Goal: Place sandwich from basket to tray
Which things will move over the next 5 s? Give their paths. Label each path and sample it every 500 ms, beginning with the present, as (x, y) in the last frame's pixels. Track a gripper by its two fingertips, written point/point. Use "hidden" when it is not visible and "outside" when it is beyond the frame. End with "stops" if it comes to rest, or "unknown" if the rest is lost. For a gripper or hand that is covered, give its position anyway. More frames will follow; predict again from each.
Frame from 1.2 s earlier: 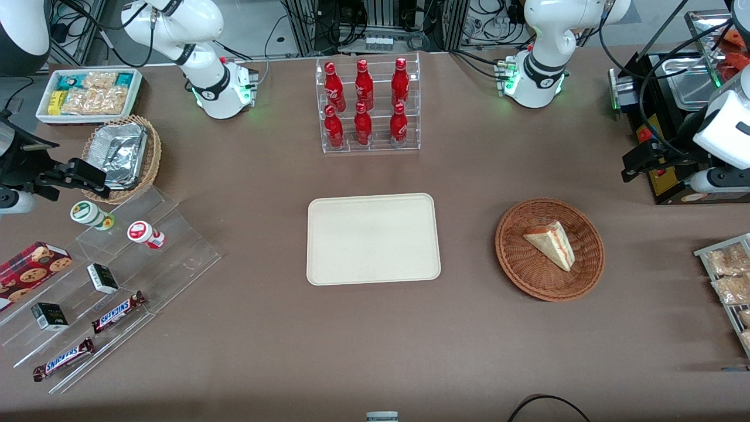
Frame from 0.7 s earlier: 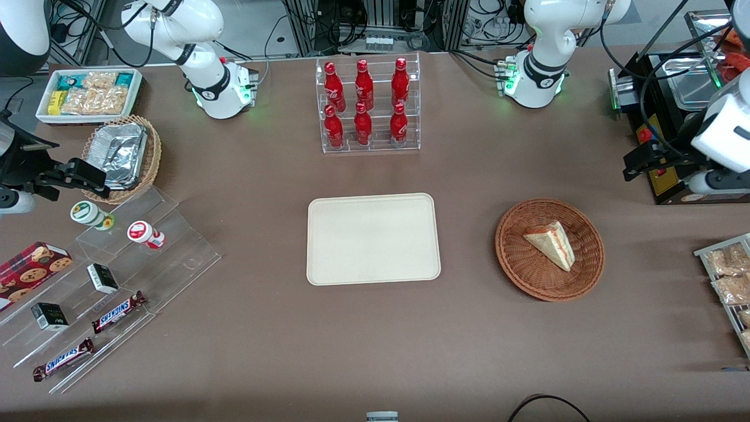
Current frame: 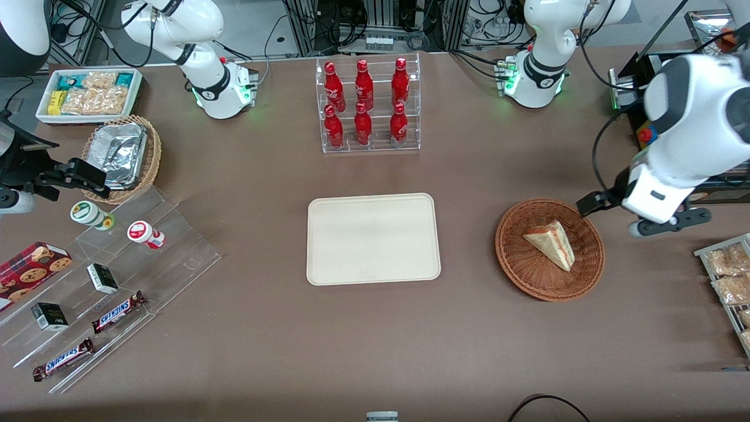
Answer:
triangular sandwich: (552, 244) (552, 244) (552, 244) (552, 244) (553, 245) (535, 247) (505, 248) (448, 245) (392, 239) (373, 234) (371, 232)
gripper: (583, 213)/(622, 204) (563, 231)/(592, 215) (551, 240)/(575, 221) (544, 241)/(567, 223) (543, 243)/(559, 229) (552, 243)/(558, 237) (525, 237)/(530, 234) (436, 229)/(442, 227) (385, 223)/(391, 222) (368, 218)/(374, 218) (370, 220)/(375, 221)

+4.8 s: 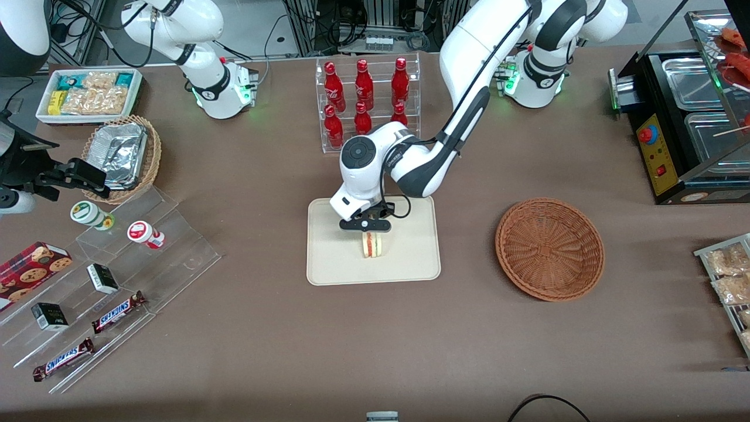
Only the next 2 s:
gripper: (369, 220)/(375, 220) (362, 221)/(381, 221) (358, 224)/(393, 222) (432, 225)/(473, 218) (519, 215)/(565, 211)

